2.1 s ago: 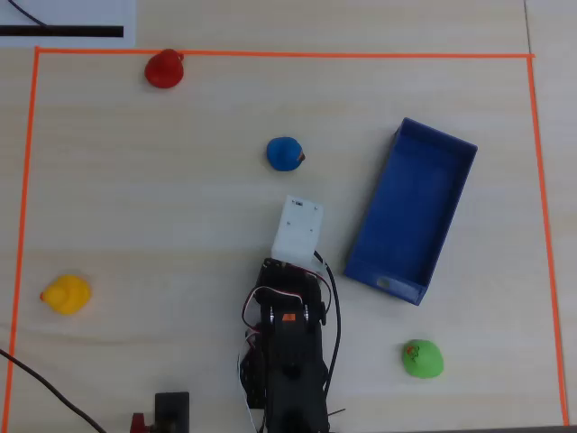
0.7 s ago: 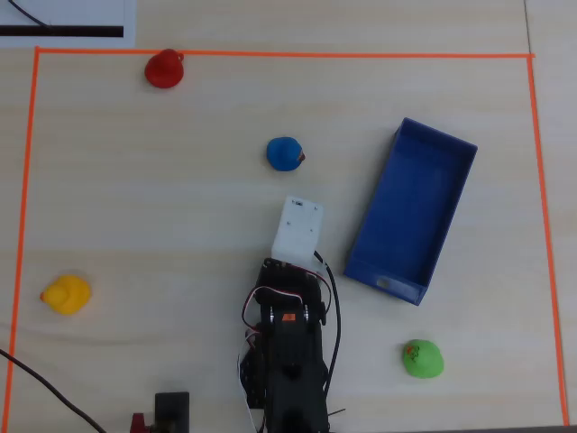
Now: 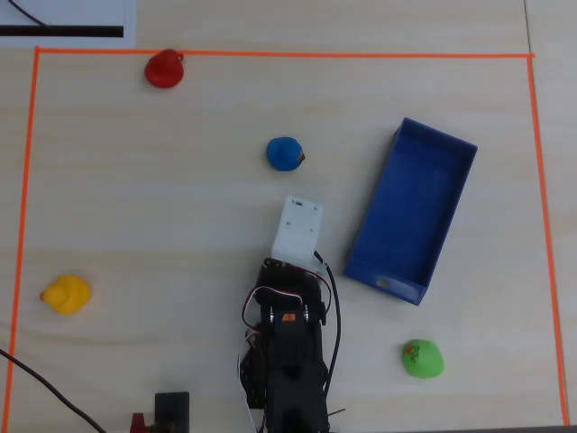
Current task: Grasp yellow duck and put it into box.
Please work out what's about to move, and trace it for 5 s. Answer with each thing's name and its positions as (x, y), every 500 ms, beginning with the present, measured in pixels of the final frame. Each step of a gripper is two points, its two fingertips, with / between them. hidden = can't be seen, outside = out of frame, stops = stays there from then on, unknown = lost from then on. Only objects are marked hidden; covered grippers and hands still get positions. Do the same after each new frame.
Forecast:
gripper: (285, 266)/(283, 266) (285, 266)/(282, 265) (277, 232)/(206, 215) (203, 264)/(131, 271) (155, 295)/(82, 315) (111, 289)/(33, 297) (97, 297)/(20, 297) (105, 298)/(31, 298) (104, 298)/(30, 295) (101, 308)/(27, 305) (100, 306)/(27, 302)

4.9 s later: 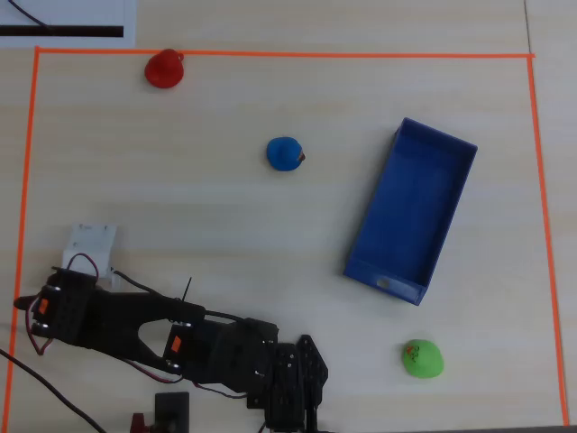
yellow rubber duck: hidden hidden (105, 275) (198, 258) (316, 237) (433, 216) hidden hidden hidden (398, 190) (398, 190)
gripper: (101, 307)/(27, 304) (101, 300)/(38, 294) (103, 293)/(95, 292) (222, 156)/(215, 152) (476, 196)/(472, 190) (440, 213)/(436, 208) (416, 208)/(410, 201) (423, 205)/(397, 176) (346, 191)/(346, 191) (285, 244)/(285, 244) (282, 260)/(282, 260)

